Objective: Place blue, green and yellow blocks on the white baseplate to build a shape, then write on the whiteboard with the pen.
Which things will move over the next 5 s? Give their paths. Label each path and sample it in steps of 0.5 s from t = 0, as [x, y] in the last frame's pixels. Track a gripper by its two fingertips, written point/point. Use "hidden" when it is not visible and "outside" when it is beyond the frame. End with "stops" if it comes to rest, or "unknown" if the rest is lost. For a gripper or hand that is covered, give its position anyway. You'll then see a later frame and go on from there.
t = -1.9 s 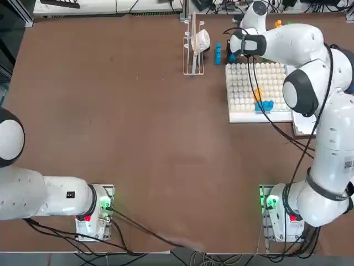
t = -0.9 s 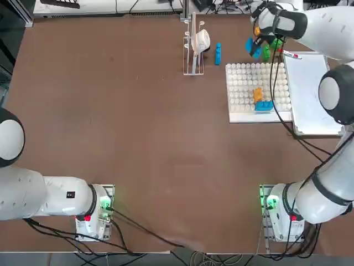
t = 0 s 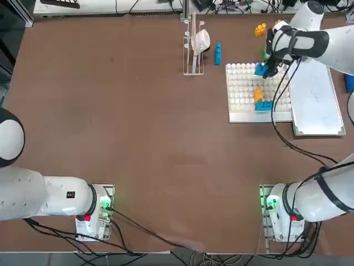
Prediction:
blue block: [263, 70] [264, 78] [263, 83] [263, 84] stops
right gripper: [264, 77]/[267, 69] [265, 84]/[267, 77] [265, 89]/[267, 82] [264, 90]/[266, 83] [264, 91]/[266, 84] [263, 92]/[266, 85] [263, 93]/[265, 85] [262, 93]/[265, 85] [262, 93]/[265, 85] [265, 96]/[267, 81] [267, 97]/[268, 80]

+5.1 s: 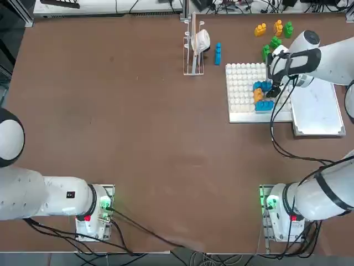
right gripper: [267, 97]/[268, 80] [269, 93]/[269, 75] [270, 89]/[271, 71] [272, 85]/[273, 67] [272, 82]/[273, 65] [269, 67]/[274, 57] [264, 52]/[274, 50] [260, 52]/[272, 52] [259, 53]/[272, 54] [259, 54]/[271, 55] [261, 54]/[269, 55]

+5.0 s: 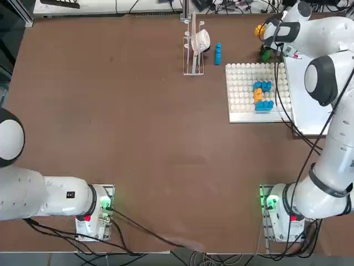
green block: [266, 54] [265, 52] [268, 59] [268, 70] [269, 70] [271, 65] [270, 68] [268, 73] stops
right gripper: [261, 54]/[269, 55] [259, 52]/[268, 52] [262, 59]/[271, 59] [262, 69]/[271, 69] [264, 69]/[272, 70] [266, 63]/[274, 64] [265, 66]/[273, 67] [264, 72]/[272, 73] stops

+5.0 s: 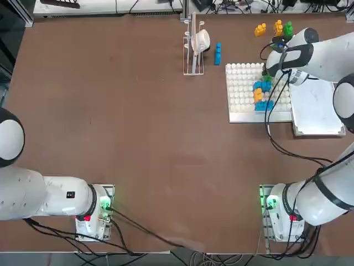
right gripper: [263, 74]/[271, 75] [262, 75]/[270, 76] [261, 75]/[269, 76] [261, 76]/[269, 76] [259, 76]/[271, 77] [258, 73]/[271, 74] [256, 67]/[270, 68] [249, 53]/[262, 54] [230, 47]/[242, 48] [216, 44]/[228, 46] [214, 48]/[225, 50]

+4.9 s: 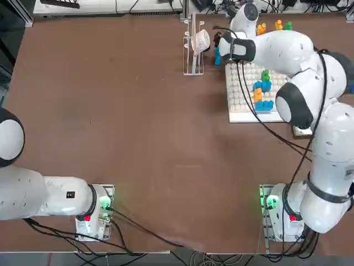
blue block: [218, 54] [218, 54] [218, 54] [219, 52] [224, 46] [237, 40] [254, 39] [269, 42] [265, 42] [263, 49] [262, 59]
right gripper: [214, 48]/[226, 49] [213, 50]/[224, 51] [214, 50]/[222, 51] [215, 48]/[222, 49] [221, 42]/[228, 43] [234, 38]/[240, 36] [251, 40]/[255, 34] [268, 43]/[270, 37] [265, 44]/[265, 37] [264, 51]/[262, 44] [263, 61]/[261, 53]

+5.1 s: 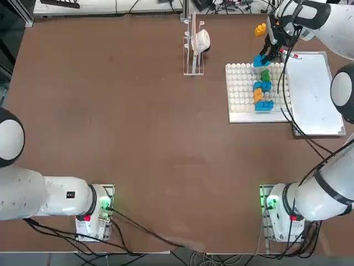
blue block: [262, 61] [262, 66] [261, 65] [258, 63] [257, 65] [257, 67] stops
right gripper: [263, 63]/[261, 55] [263, 68]/[261, 60] [263, 67]/[260, 60] [260, 65]/[257, 57] [259, 67]/[256, 59] [259, 69]/[256, 61] [260, 70]/[257, 62] stops

